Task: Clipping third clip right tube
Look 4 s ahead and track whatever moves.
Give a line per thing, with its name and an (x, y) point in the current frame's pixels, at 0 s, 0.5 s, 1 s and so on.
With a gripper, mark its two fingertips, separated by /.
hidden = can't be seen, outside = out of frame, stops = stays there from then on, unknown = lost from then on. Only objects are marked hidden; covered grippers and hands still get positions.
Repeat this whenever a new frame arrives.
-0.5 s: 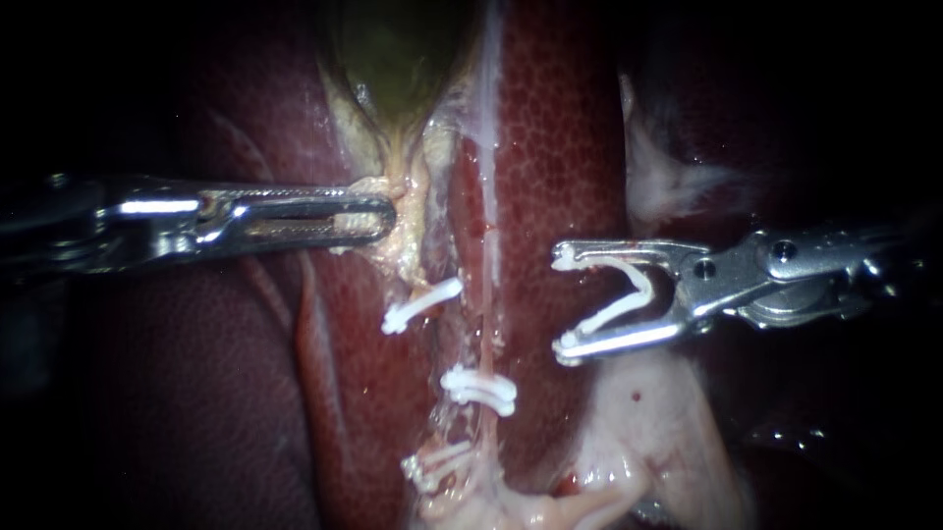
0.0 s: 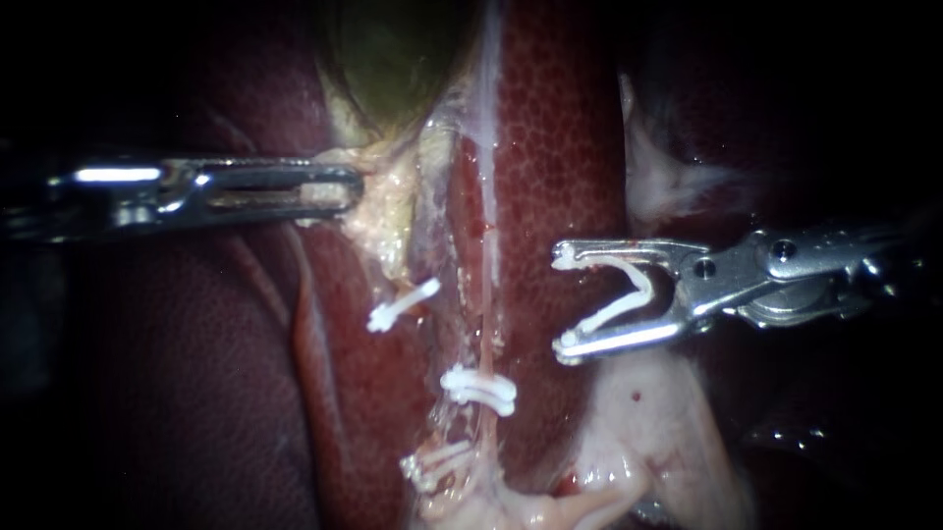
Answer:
white surgical clip: (611, 294) (603, 303) (594, 312) (538, 329) (508, 334) (479, 339) (467, 333) stops
gallbladder neck with clipped duct stump: (379, 218) (351, 201) (324, 184) (327, 186) stops
left gripper: (362, 185)/(357, 194) (329, 163)/(324, 172) (296, 140)/(292, 149) (300, 142)/(295, 151) stops
right gripper: (556, 250)/(557, 356) (548, 261)/(549, 362) (541, 271)/(541, 368) (499, 301)/(488, 372) (476, 311)/(461, 371) (443, 318)/(433, 372) (430, 320)/(420, 356) (422, 324)/(419, 341) (424, 324)/(423, 340)

